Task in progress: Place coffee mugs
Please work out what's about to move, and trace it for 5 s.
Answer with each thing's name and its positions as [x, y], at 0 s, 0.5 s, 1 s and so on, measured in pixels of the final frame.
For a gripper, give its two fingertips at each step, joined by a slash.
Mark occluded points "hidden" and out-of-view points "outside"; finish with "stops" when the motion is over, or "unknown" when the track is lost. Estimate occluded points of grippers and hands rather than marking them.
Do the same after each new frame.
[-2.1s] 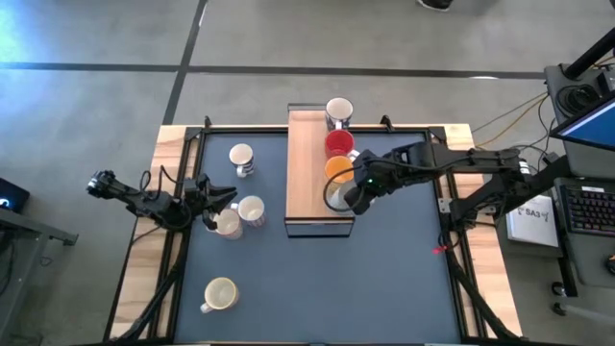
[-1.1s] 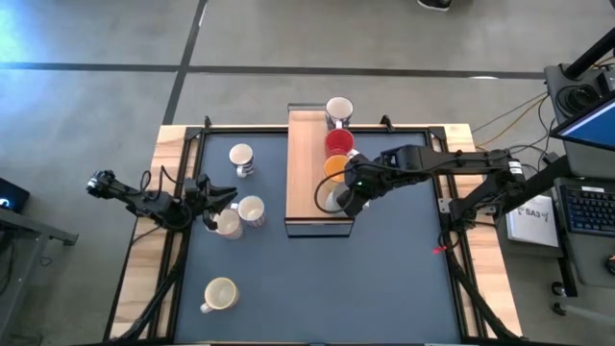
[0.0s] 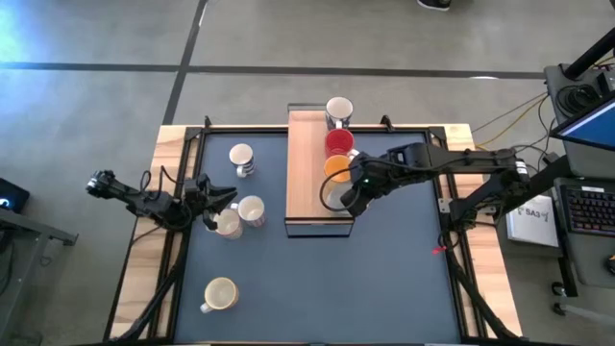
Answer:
robot's left gripper: [236, 189]/[237, 192] [237, 189]/[237, 192] [237, 189]/[237, 192] [236, 189]/[237, 192] [226, 171]/[227, 173] [222, 166]/[224, 169] [237, 164]/[239, 167] [248, 160]/[250, 162] [249, 156]/[251, 159] [250, 165]/[251, 165] [252, 158]/[252, 158]
robot's right gripper: [351, 194]/[354, 192] [350, 191]/[353, 189] [352, 196]/[354, 193] [355, 196]/[356, 193] [360, 194]/[360, 191] [363, 202]/[363, 199] [365, 213]/[365, 211] [388, 224]/[389, 222] [393, 226]/[394, 224] stops

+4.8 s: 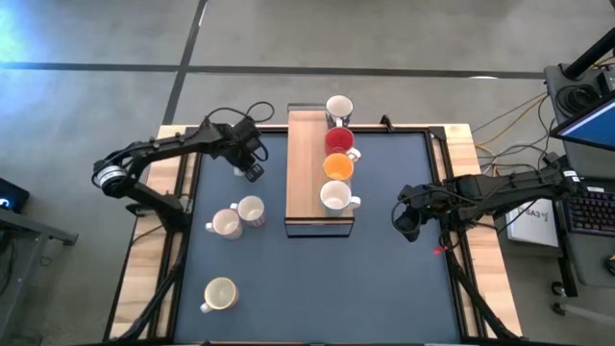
blue and white striped mug: [241, 159] [250, 137] [268, 129] [283, 134] [288, 139] [291, 140] [294, 140] [296, 140] [295, 140] [296, 140] [299, 136]
robot's left gripper: [251, 164]/[251, 165] [258, 142]/[258, 142] [269, 136]/[269, 136] [281, 144]/[281, 145] [286, 149]/[286, 150] [291, 149]/[291, 151] [295, 146]/[295, 150] [300, 141]/[300, 145] [282, 140]/[285, 148] [278, 139]/[284, 146] [284, 138]/[285, 140]

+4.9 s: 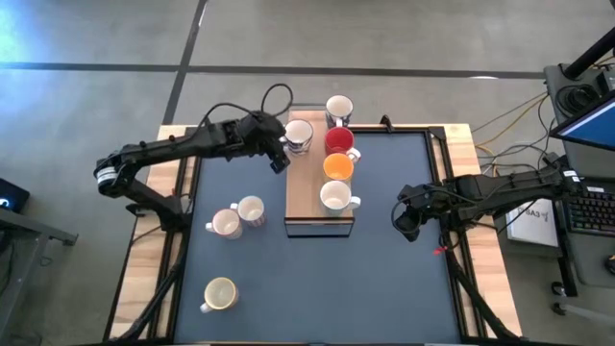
blue and white striped mug: [298, 137] [303, 131] [305, 124] [304, 118] stops
robot's left gripper: [283, 139]/[285, 142] [288, 134]/[291, 138] [291, 126]/[293, 129] [289, 120]/[292, 123] [291, 120]/[294, 123] [289, 115]/[293, 120] [266, 139]/[271, 145] [242, 184]/[248, 189] [239, 194]/[245, 200] [247, 198]/[249, 200] [252, 194]/[252, 194]

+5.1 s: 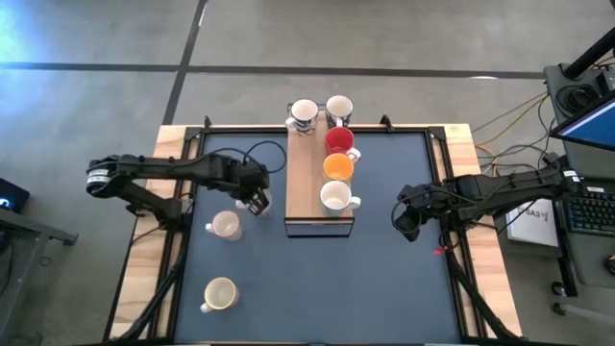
red and white patterned mug: [257, 202] [265, 179] [273, 167] [280, 164] [287, 163] [292, 159] [296, 154] [299, 151] stops
robot's left gripper: [252, 192]/[252, 192] [258, 167]/[258, 167] [263, 155]/[263, 155] [273, 157]/[273, 157] [280, 151]/[280, 152] [286, 144]/[288, 145] [291, 137]/[293, 138] [293, 132]/[295, 133] [295, 147]/[297, 151] [297, 152]/[298, 159] [301, 157]/[301, 159]

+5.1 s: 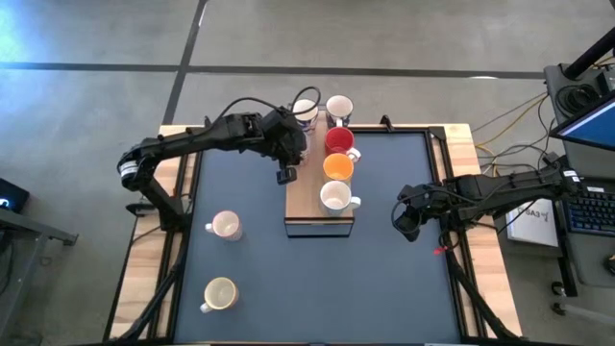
robot's left gripper: [302, 157]/[302, 159] [305, 151]/[305, 153] [304, 148]/[304, 150] [303, 148]/[304, 150] [304, 147]/[304, 150] [306, 146]/[307, 150] [286, 160]/[288, 165] [239, 209]/[241, 214] [232, 226]/[234, 230] stops

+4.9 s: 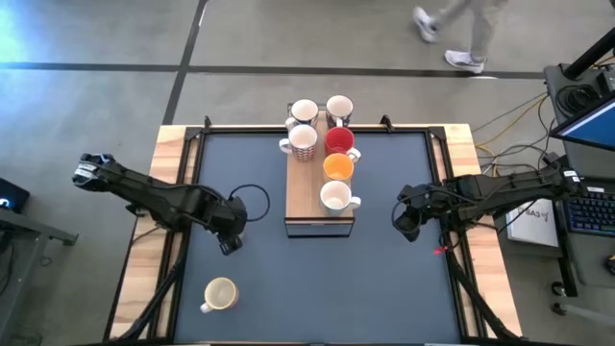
pale pink mug: [227, 226] hidden hidden hidden hidden [266, 191] [281, 182] [291, 175] hidden hidden hidden
robot's left gripper: [232, 228]/[234, 232] [231, 232]/[234, 237] [235, 235]/[236, 237] [241, 233]/[241, 234] [252, 214]/[253, 214] [265, 200]/[265, 201] [282, 191]/[282, 191] [290, 188]/[290, 188] [297, 184]/[298, 187] [303, 179]/[304, 186] [309, 176]/[310, 183]

